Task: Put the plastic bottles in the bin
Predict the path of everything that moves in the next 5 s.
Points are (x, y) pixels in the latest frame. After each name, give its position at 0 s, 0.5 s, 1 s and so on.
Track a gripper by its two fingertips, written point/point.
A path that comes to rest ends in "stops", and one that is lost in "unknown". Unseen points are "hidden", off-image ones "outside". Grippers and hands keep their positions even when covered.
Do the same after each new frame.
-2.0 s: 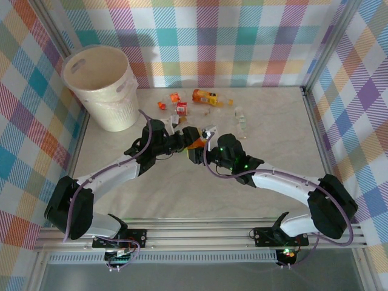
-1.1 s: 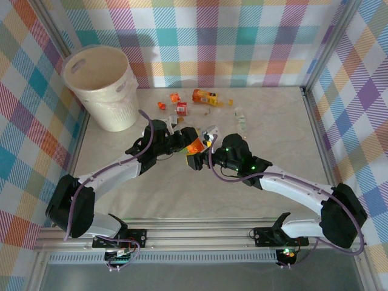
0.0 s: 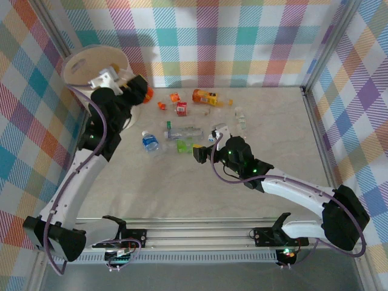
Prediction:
orange-label bottle with yellow cap: (133, 84) (97, 58) (88, 56) (92, 53) (102, 59) (114, 76) stops
robot's left gripper: (129, 83)/(140, 77) (90, 57)/(97, 46) (84, 58)/(85, 45) (89, 55)/(89, 42) (93, 63)/(93, 43) (94, 70)/(95, 48) (89, 64)/(92, 42) (110, 92)/(123, 74) (137, 141)/(153, 129) (138, 150)/(155, 138) (140, 149)/(155, 140)
robot's right gripper: (195, 146)/(214, 137) (198, 144)/(217, 136) (198, 144)/(218, 136) (199, 146)/(219, 138) (199, 147)/(219, 139) (202, 147)/(222, 140) (205, 146)/(225, 140) (206, 145)/(227, 141) (208, 142)/(229, 140) (212, 143)/(234, 143) (212, 146)/(234, 145)

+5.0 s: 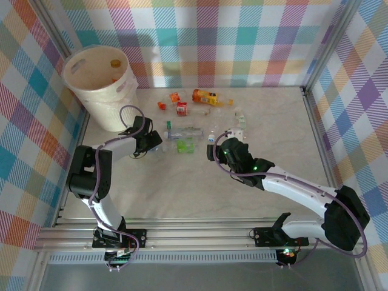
blue-label water bottle: (152, 145) (149, 147) (148, 149) (145, 142) (137, 131) (112, 91) (101, 58) (93, 52) (99, 58) (105, 64) hidden
robot's left gripper: (140, 149)/(155, 140) (140, 151)/(154, 143) (143, 148)/(153, 142) (141, 146)/(152, 140) (133, 128)/(145, 124) (106, 87)/(121, 84) (90, 54)/(106, 50) (83, 51)/(97, 47) (98, 60)/(109, 56) (108, 65)/(120, 60) (107, 66)/(122, 58)
robot's right gripper: (212, 146)/(234, 145) (211, 146)/(233, 145) (208, 144)/(230, 143) (196, 146)/(215, 140) (189, 149)/(206, 140) (187, 149)/(204, 139) (187, 148)/(204, 139) (188, 149)/(205, 140) (190, 147)/(208, 139) stops

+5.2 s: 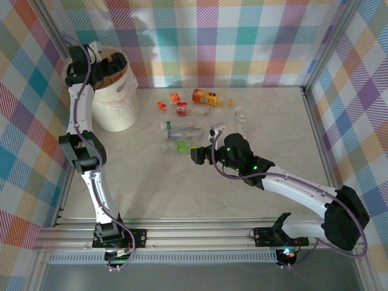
clear bottle with blue-and-white cap: (215, 124) (215, 124) (215, 124) (215, 124) (215, 124) (217, 123) (222, 127) (221, 134) (213, 137) (200, 134) (189, 132)
robot's left gripper: (107, 68)/(122, 60) (105, 60)/(122, 51) (110, 71)/(128, 63) (112, 104)/(127, 92) (115, 132)/(129, 119) (117, 136)/(131, 122) (122, 135)/(136, 122) (128, 136)/(141, 123) (148, 135)/(163, 125) (174, 130)/(188, 122) (184, 134)/(196, 127)
robot's right gripper: (192, 148)/(210, 140) (196, 146)/(216, 140) (213, 142)/(234, 143) (216, 135)/(236, 139) (210, 130)/(228, 134) (210, 123)/(225, 127) (216, 133)/(226, 135) (216, 143)/(227, 144) (210, 150)/(220, 149) (197, 148)/(206, 145) (186, 148)/(194, 144)

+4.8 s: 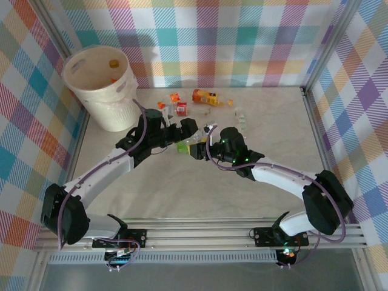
clear bottle with blue-and-white cap: (192, 132) (185, 132) (179, 132) (164, 128) (136, 118) (118, 98) (103, 76) (91, 59) (94, 65) (97, 72) (100, 76)
robot's left gripper: (181, 132)/(196, 125) (187, 131)/(195, 127) (180, 131)/(188, 126) (159, 130)/(168, 125) (127, 117)/(138, 112) (98, 86)/(110, 80) (76, 52)/(88, 45) (82, 57)/(93, 51) (90, 72)/(103, 67) (90, 73)/(110, 64) (96, 71)/(116, 61)
robot's right gripper: (189, 146)/(197, 142) (186, 149)/(195, 144) (184, 153)/(198, 142) (188, 148)/(204, 136) (193, 142)/(212, 132) (197, 140)/(216, 130) (196, 143)/(215, 133) (197, 144)/(216, 134) (201, 141)/(220, 132) (203, 139)/(223, 131) (207, 136)/(229, 131)

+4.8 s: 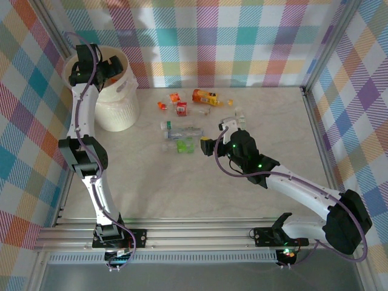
clear bottle with white-and-green label: (241, 122) (241, 122) (241, 122) (241, 122) (241, 122) (242, 122) (243, 122) (233, 121) (209, 124) (193, 130) (191, 132)
robot's left gripper: (95, 74)/(115, 65) (95, 65)/(114, 54) (104, 75)/(121, 64) (121, 93)/(138, 86) (125, 111)/(141, 104) (125, 118)/(142, 110) (134, 121)/(149, 114) (152, 123)/(167, 117) (173, 126)/(188, 121) (188, 132)/(203, 127) (192, 131)/(201, 128)
robot's right gripper: (204, 138)/(225, 131) (218, 135)/(239, 135) (232, 135)/(253, 136) (232, 133)/(252, 133) (236, 133)/(251, 133) (236, 133)/(248, 133) (237, 136)/(248, 137) (228, 136)/(239, 135) (208, 142)/(218, 140) (194, 148)/(202, 143) (191, 146)/(198, 141)

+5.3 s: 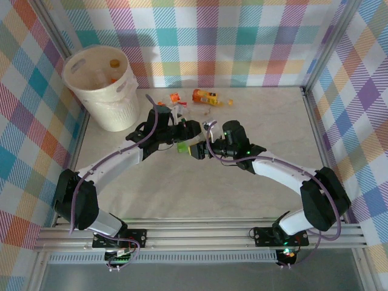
clear bottle with white-and-green label: (190, 132) (189, 131) (174, 128) (153, 117) (128, 95) (109, 72) (93, 63) (87, 65) (90, 69) (96, 77) (98, 80)
robot's left gripper: (192, 132)/(201, 129) (188, 130)/(197, 127) (176, 126)/(185, 122) (151, 117)/(162, 114) (122, 94)/(136, 90) (101, 71)/(115, 66) (76, 60)/(90, 55) (75, 76)/(88, 71) (70, 78)/(88, 67) (76, 77)/(96, 65) (85, 69)/(104, 56)
robot's right gripper: (189, 148)/(199, 141) (190, 147)/(204, 136) (194, 143)/(209, 132) (195, 143)/(212, 132) (195, 143)/(212, 131) (196, 141)/(213, 130) (197, 141)/(214, 130) (198, 142)/(215, 131) stops

